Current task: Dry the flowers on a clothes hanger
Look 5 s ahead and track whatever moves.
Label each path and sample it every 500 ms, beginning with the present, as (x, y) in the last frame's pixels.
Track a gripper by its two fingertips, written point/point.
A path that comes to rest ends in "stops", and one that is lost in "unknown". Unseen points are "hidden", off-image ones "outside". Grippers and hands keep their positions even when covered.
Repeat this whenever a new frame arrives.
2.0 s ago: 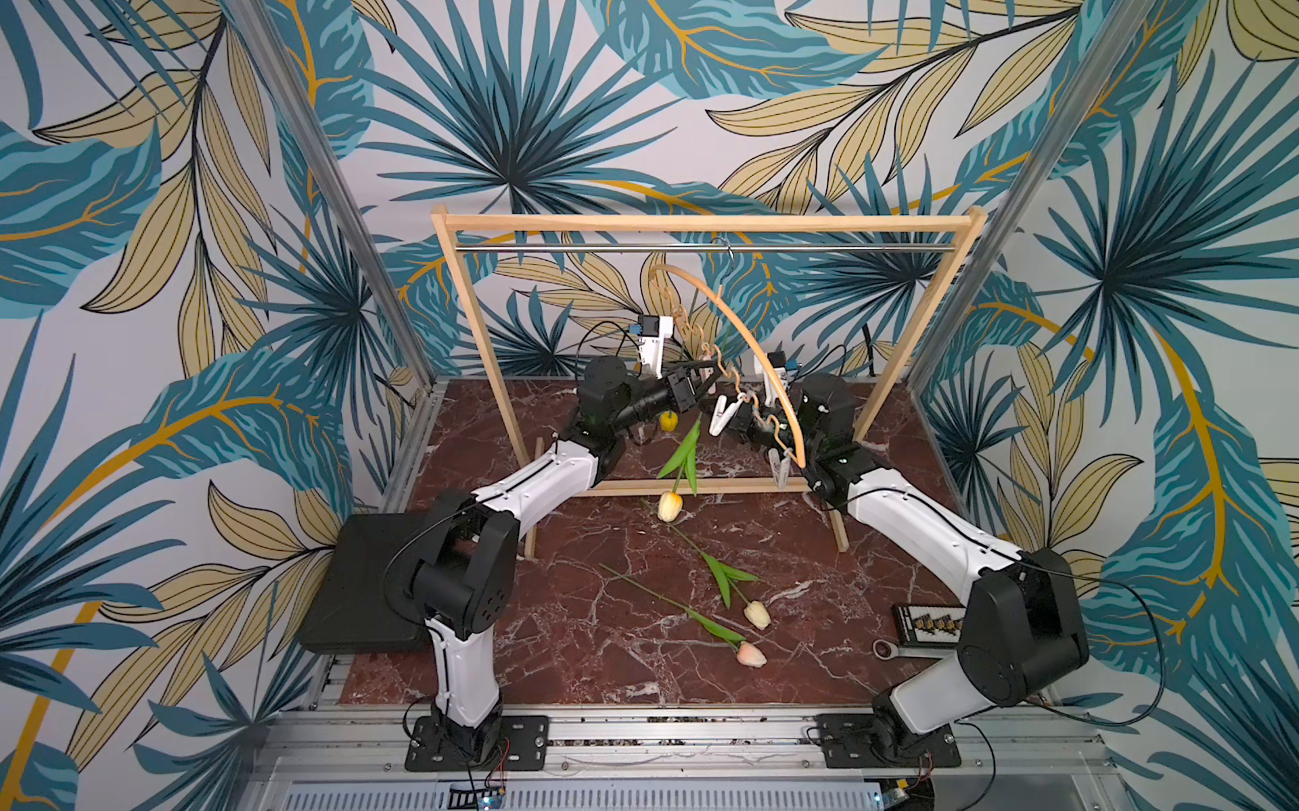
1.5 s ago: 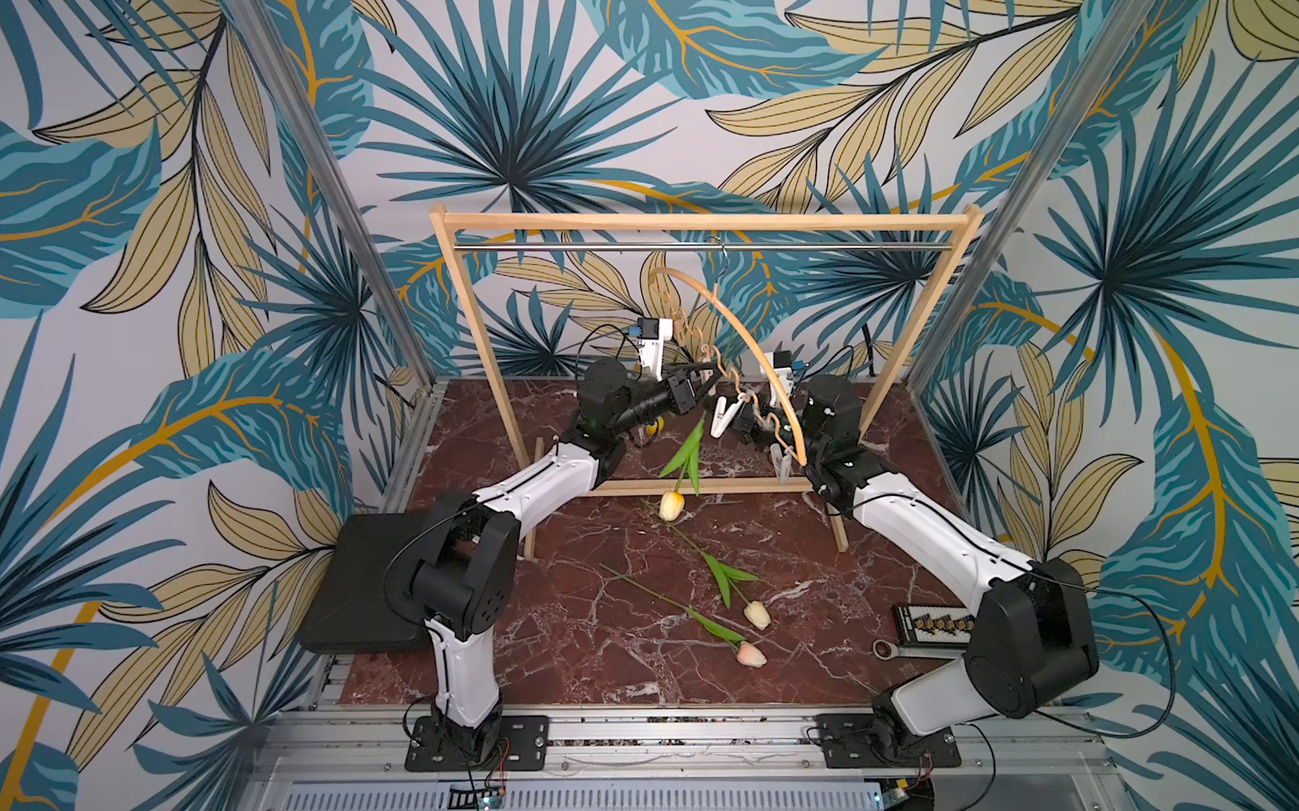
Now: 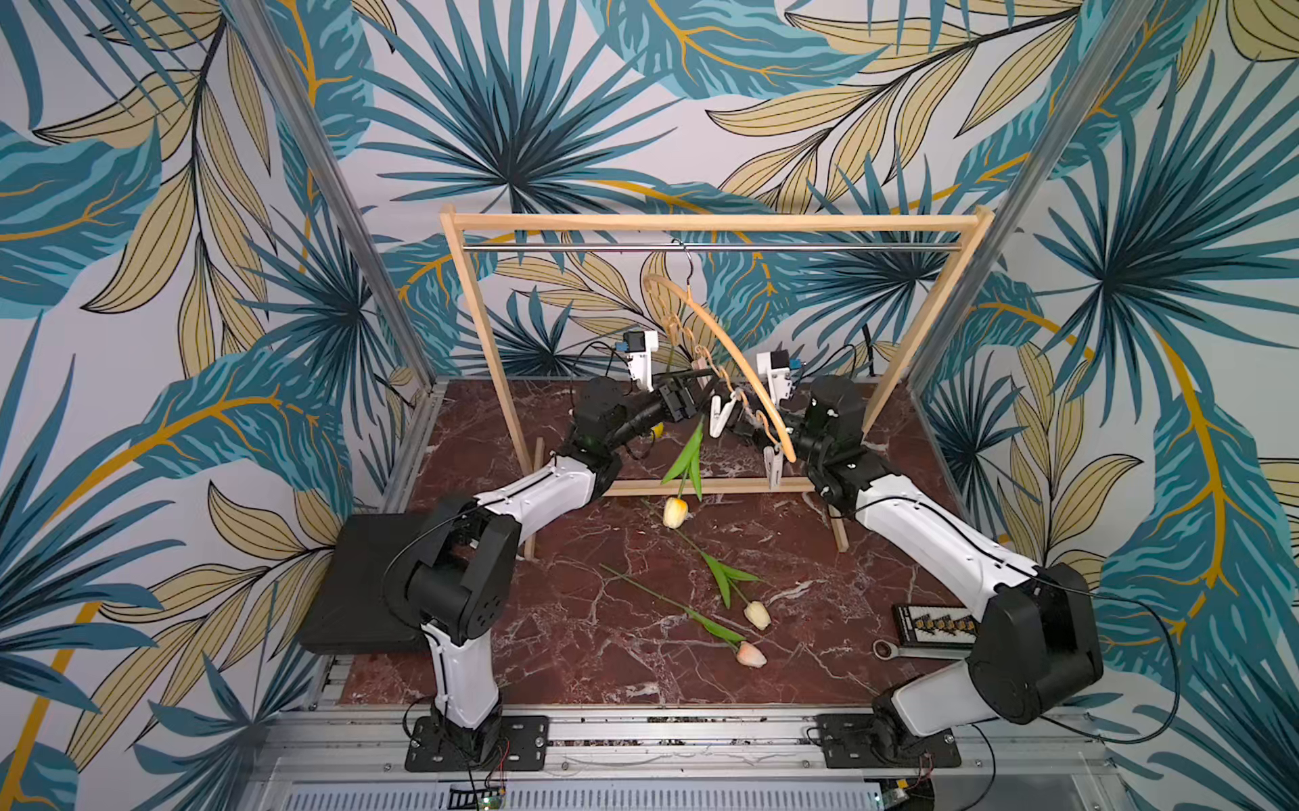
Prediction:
peach curved clip hanger: (727, 355) (693, 362) stops
yellow tulip: (662, 383) (645, 382) (650, 388) (643, 385) (630, 384) stops
pale orange tulip: (692, 446) (658, 416) (670, 411) (666, 414) (656, 418) (670, 424) (659, 422) stops
pink tulip: (694, 616) (694, 616) (694, 616) (694, 616) (694, 616) (694, 616) (690, 619) (677, 619) (653, 591) (646, 583) (644, 582)
white clothespin: (721, 416) (699, 434) (699, 433) (692, 427) (691, 420) (712, 415) (710, 421) (710, 426) (701, 423) stops
grey clothespin: (773, 468) (721, 482) (742, 479) (752, 474) stops
robot's left gripper: (698, 374)/(717, 373) (663, 401)/(692, 400) (622, 463)/(661, 463) (553, 493)/(598, 478) (532, 519)/(567, 491) (538, 528)/(572, 501) (542, 528)/(574, 504) (543, 531)/(573, 509) (578, 534)/(602, 515) (605, 529)/(615, 519) (619, 519)/(620, 518)
robot's right gripper: (704, 405)/(704, 406) (714, 424)/(719, 429) (732, 497)/(742, 501) (715, 553)/(729, 553) (685, 612)/(699, 605) (669, 607)/(680, 599) (671, 602)/(676, 599) (666, 607)/(666, 607) (631, 564)/(632, 564) (626, 559)/(626, 558) (627, 555)/(627, 555)

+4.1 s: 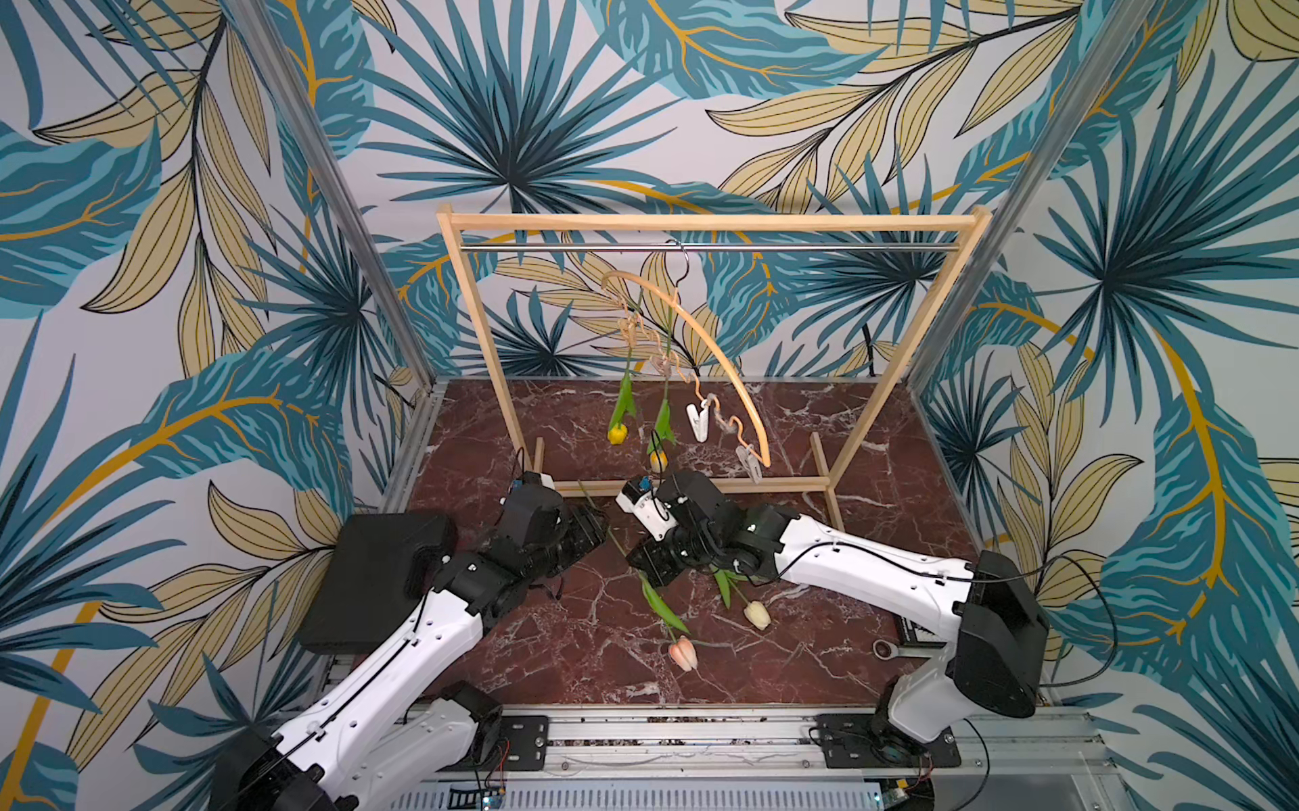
pink tulip: (647, 584) (646, 583) (642, 582) (636, 582) (638, 579) (646, 578) (682, 606) (729, 598) (757, 573) (742, 540) (731, 526)
robot's left gripper: (586, 536)/(607, 518) (609, 526)/(616, 518) (619, 518)/(620, 517) (620, 512)/(621, 512) (642, 503)/(642, 503) (641, 496)/(643, 495) (580, 477)/(612, 460) (595, 465)/(632, 456) (642, 453)/(671, 456) (661, 452)/(689, 460) (674, 440)/(701, 449)
robot's right gripper: (628, 560)/(628, 560) (626, 558)/(626, 558) (627, 554)/(627, 554) (632, 547)/(647, 539) (625, 550)/(631, 547) (632, 545)/(632, 545) (673, 587)/(674, 587) (726, 565)/(727, 565) (766, 555)/(767, 555) (740, 503)/(741, 503) (729, 492)/(729, 492)

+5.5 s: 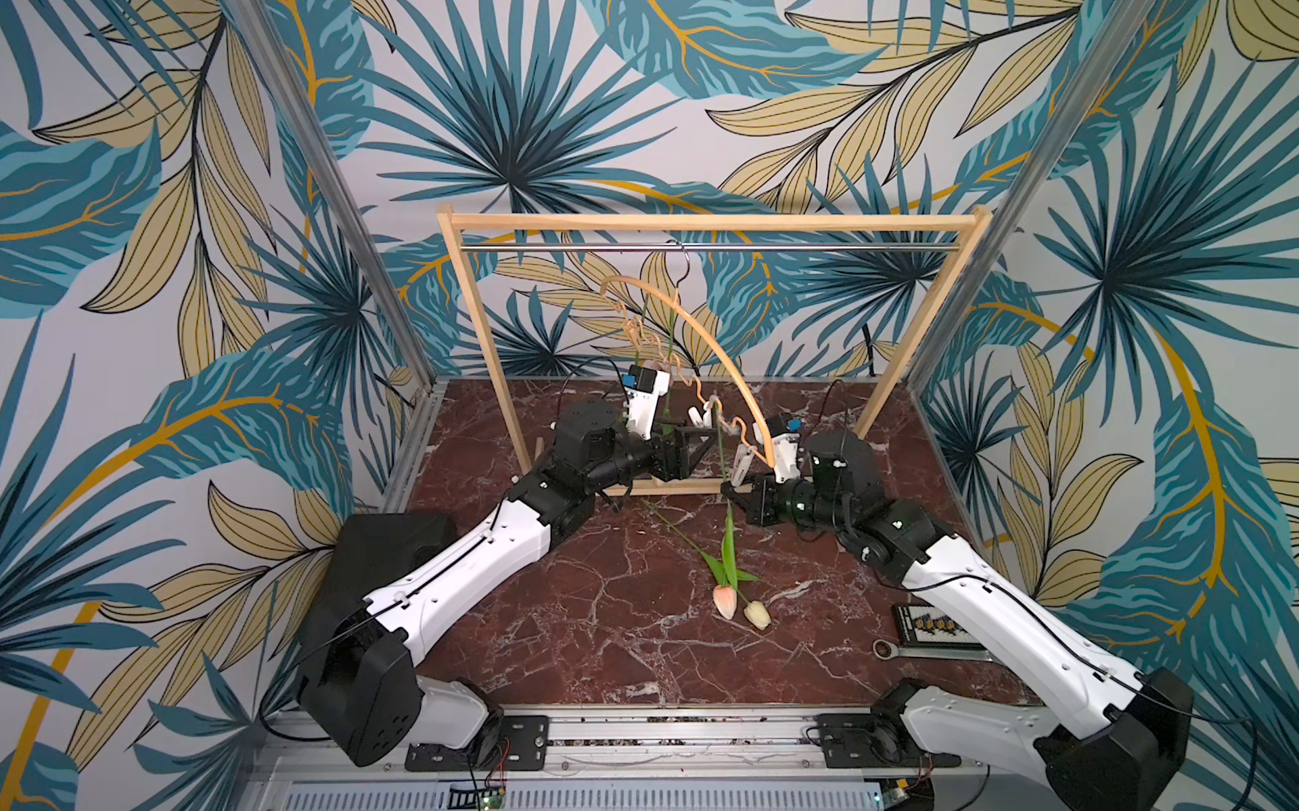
peach curved clip hanger: (690, 361) (694, 363) (690, 365) (685, 365) (666, 367) (668, 365) (667, 365) (652, 358) stops
yellow tulip: (635, 389) (647, 387) (661, 385) (644, 387) (568, 405) (591, 399) (598, 395) (589, 392) (578, 393) (605, 395) (584, 391)
pale orange tulip: (664, 420) (666, 423) (673, 418) (659, 419) (617, 431) (630, 430) (634, 433) (618, 420) stops
pink tulip: (727, 521) (725, 521) (724, 520) (716, 509) (706, 488) (701, 483) (699, 483) (673, 456) (656, 449) (686, 442) (651, 469)
white clothespin: (700, 424) (696, 422) (697, 424) (703, 424) (706, 426) (703, 426) (699, 425) (683, 407) (667, 415) (683, 405) (665, 419)
grey clothespin: (741, 464) (726, 477) (711, 477) (721, 460) (732, 437) (725, 448) (724, 454) (718, 449) (705, 457) (713, 443) (699, 456)
robot's left gripper: (689, 426)/(716, 435) (698, 421)/(715, 427) (702, 423)/(711, 426) (707, 409)/(714, 410) (708, 412)/(714, 412) (707, 412)/(714, 413) (702, 414)/(720, 414) (676, 435)/(708, 434) (637, 483)/(673, 483) (585, 499)/(627, 494) (549, 515)/(592, 501)
robot's right gripper: (722, 487)/(723, 487) (718, 487)/(718, 487) (718, 487)/(718, 487) (716, 473)/(716, 473) (709, 452)/(710, 452) (703, 447)/(703, 447) (701, 449)/(702, 449) (714, 469)/(726, 470) (737, 550)/(752, 550) (709, 579)/(726, 576) (688, 552)/(704, 549)

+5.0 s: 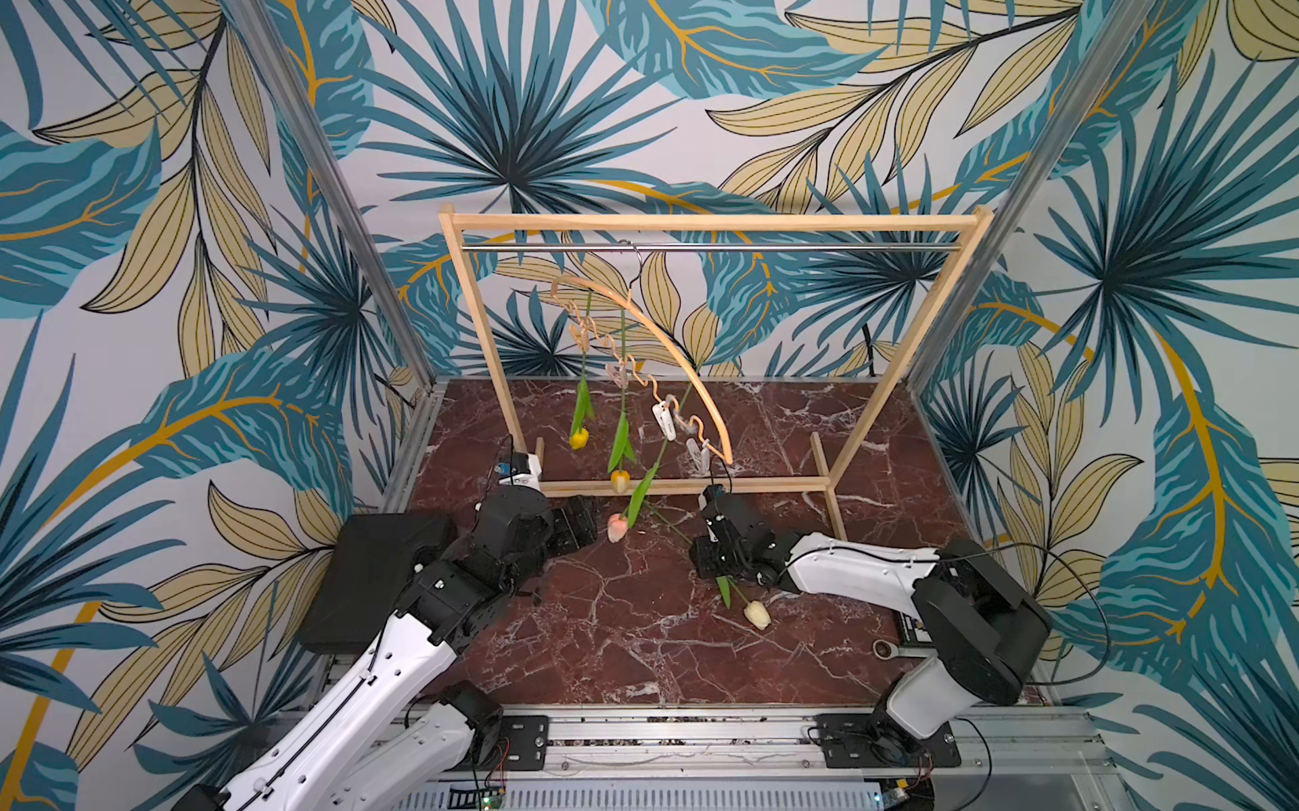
yellow tulip: (582, 391) (600, 388) (595, 392) (594, 389) (589, 387) (601, 385) (603, 383) (609, 391) (597, 394) (581, 409) (591, 395)
pink tulip: (649, 470) (678, 449) (670, 455) (661, 459) (656, 458) (656, 456) (654, 458) (664, 458) (668, 461) (694, 447) (664, 455)
cream tulip: (714, 570) (714, 570) (707, 575) (696, 588) (682, 604) (654, 603) (635, 600) (633, 602) (613, 572) (621, 526) (647, 512)
white clothespin: (664, 420) (683, 410) (676, 414) (670, 415) (662, 416) (664, 417) (662, 418) (668, 420) (680, 415) (691, 400) (677, 410)
grey clothespin: (698, 456) (706, 460) (699, 462) (695, 464) (688, 466) (683, 466) (680, 466) (684, 468) (734, 465) (766, 437) (718, 451)
robot's left gripper: (550, 515)/(593, 502) (546, 514)/(587, 499) (548, 516)/(586, 500) (549, 521)/(585, 504) (549, 532)/(581, 512) (566, 541)/(590, 522) (587, 549)/(598, 538) (596, 539)/(597, 538) (588, 520)/(589, 519) (617, 447)/(618, 447) (645, 417)/(645, 416)
robot's right gripper: (690, 553)/(707, 550) (679, 539)/(693, 536) (684, 546)/(689, 544) (681, 551)/(681, 551) (658, 575)/(659, 575) (630, 573)/(630, 573) (612, 568)/(612, 568) (610, 568)/(610, 568) (638, 562)/(650, 560) (689, 541)/(702, 535) (682, 502)/(695, 494)

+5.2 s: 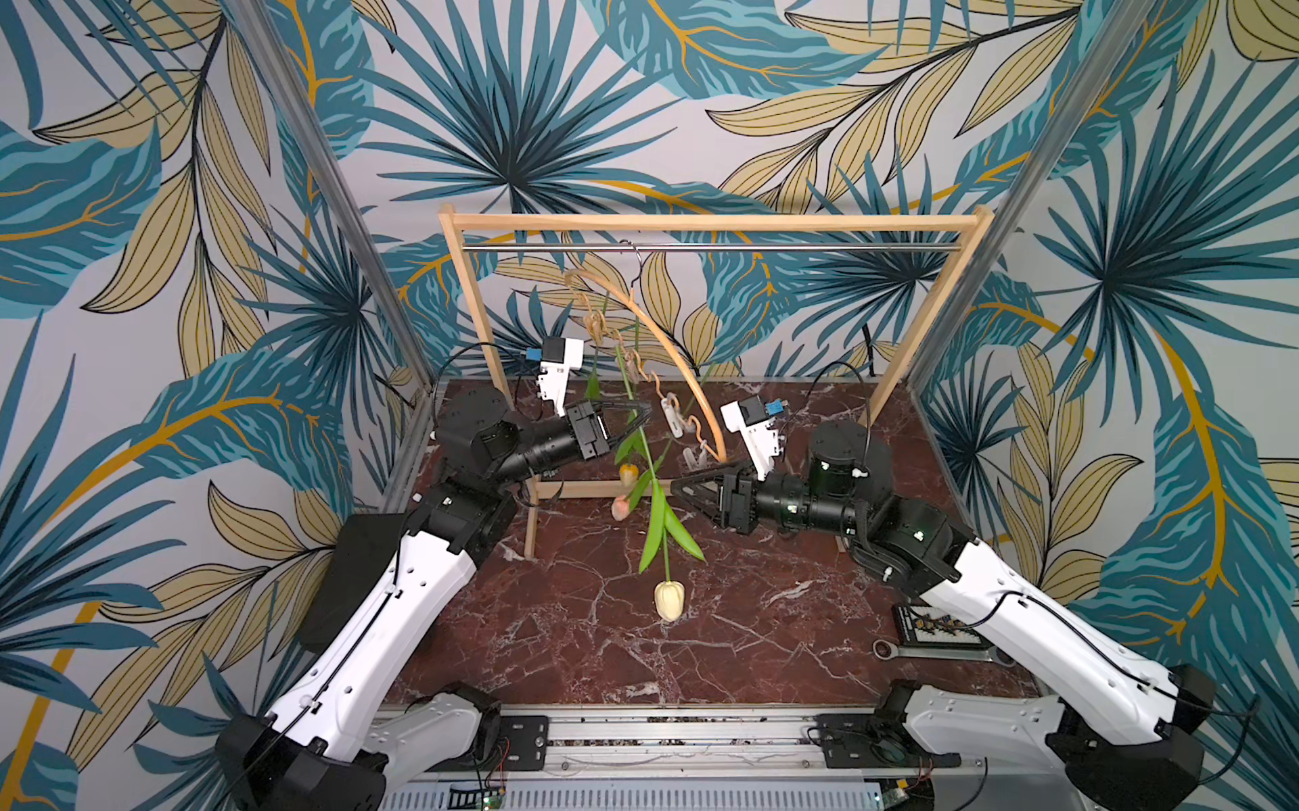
yellow tulip: (595, 389) (619, 385) (613, 389) (622, 387) stops
cream tulip: (658, 507) (660, 509) (662, 509) (662, 506) (676, 502) (730, 492) (749, 501) (735, 513) (735, 522) stops
grey clothespin: (698, 456) (670, 436) (656, 436) (660, 441) (656, 453) (662, 480) (654, 485) stops
robot's left gripper: (649, 407)/(650, 407) (653, 410)/(653, 410) (652, 408)/(652, 408) (652, 408)/(652, 408) (616, 406)/(640, 401) (588, 416)/(620, 411) (606, 458)/(633, 464) (615, 479)/(639, 489) (628, 480)/(648, 490) (635, 483)/(653, 492) (641, 473)/(659, 484)
robot's right gripper: (671, 486)/(682, 478) (655, 466)/(661, 461) (649, 464)/(651, 462) (649, 463)/(649, 463) (653, 460)/(653, 460) (740, 434)/(740, 434) (736, 464)/(736, 464) (731, 477)/(732, 477) (726, 488)/(726, 488) stops

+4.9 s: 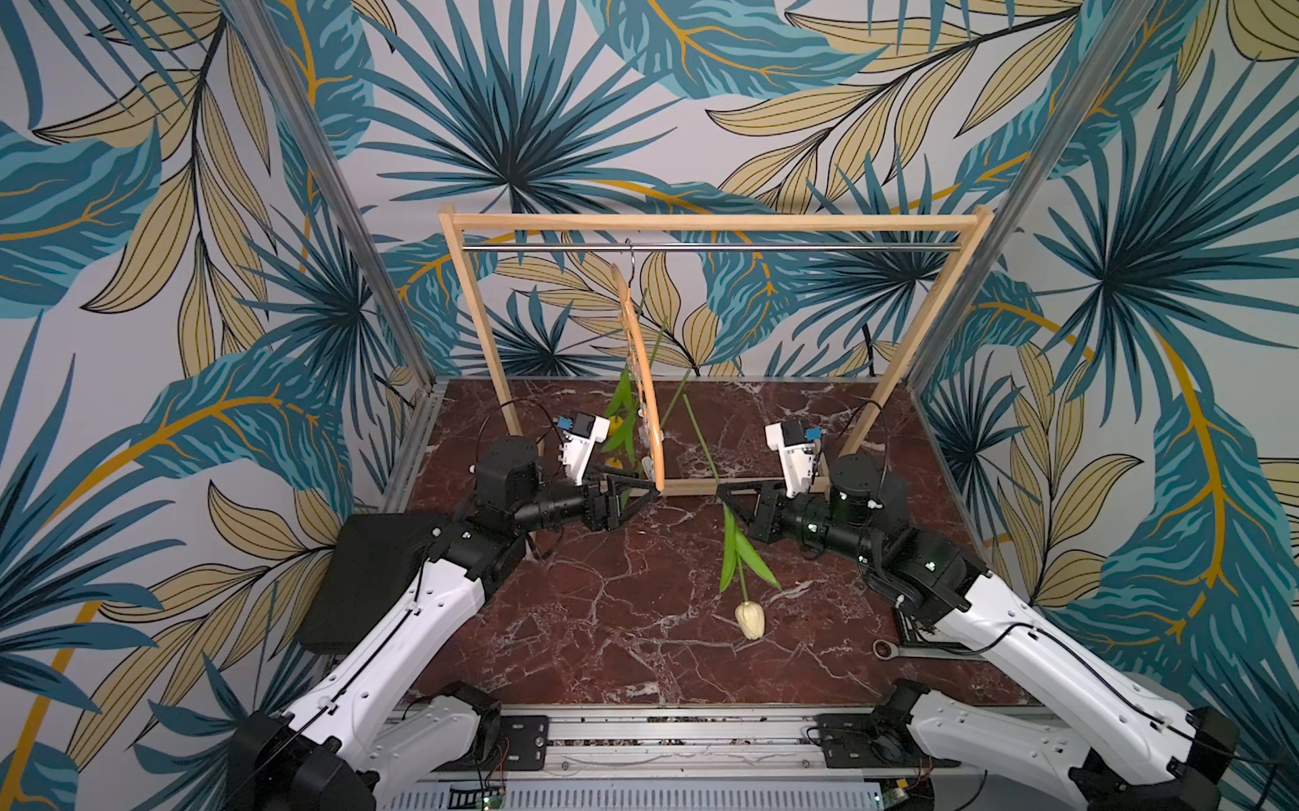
peach curved clip hanger: (641, 371) (639, 371) (635, 373) (635, 373) (635, 373) (633, 371) (620, 366) (593, 359) (585, 359) (578, 359) (595, 354)
yellow tulip: (623, 387) (625, 385) (627, 387) (627, 387) (627, 387) (619, 387) (601, 387) (570, 387) (509, 399) (532, 391) (538, 393)
pale orange tulip: (631, 420) (631, 420) (633, 420) (633, 420) (633, 420) (627, 419) (613, 417) (589, 416) (562, 426) (562, 424) (576, 418)
pink tulip: (645, 460) (645, 460) (643, 460) (644, 460) (645, 460) (638, 459) (627, 458) (611, 456) (591, 456) (593, 454) (611, 445)
cream tulip: (729, 523) (723, 527) (718, 531) (719, 531) (720, 531) (719, 535) (730, 537) (759, 535) (745, 554) (714, 547) (721, 541)
white clothespin: (652, 428) (649, 428) (649, 430) (650, 431) (651, 432) (643, 428) (629, 422) (609, 412) (591, 410) (593, 408) (612, 401)
grey clothespin: (652, 487) (652, 487) (643, 493) (643, 493) (643, 493) (648, 492) (652, 488) (654, 481) (658, 478) (660, 466) (686, 456)
robot's left gripper: (640, 478)/(658, 488) (648, 471)/(663, 482) (658, 471)/(671, 482) (656, 471)/(669, 482) (657, 471)/(667, 479) (662, 467)/(669, 472) (667, 468)/(672, 470) (661, 458)/(668, 458) (661, 456)/(669, 454) (664, 447)/(671, 445) (685, 443)/(691, 440)
robot's right gripper: (718, 489)/(719, 489) (710, 493)/(710, 493) (706, 497)/(706, 497) (706, 498)/(706, 498) (708, 497)/(708, 497) (708, 501)/(709, 500) (719, 504)/(719, 504) (754, 496)/(754, 496) (734, 517)/(734, 517) (710, 508)/(710, 508) (712, 498)/(712, 498)

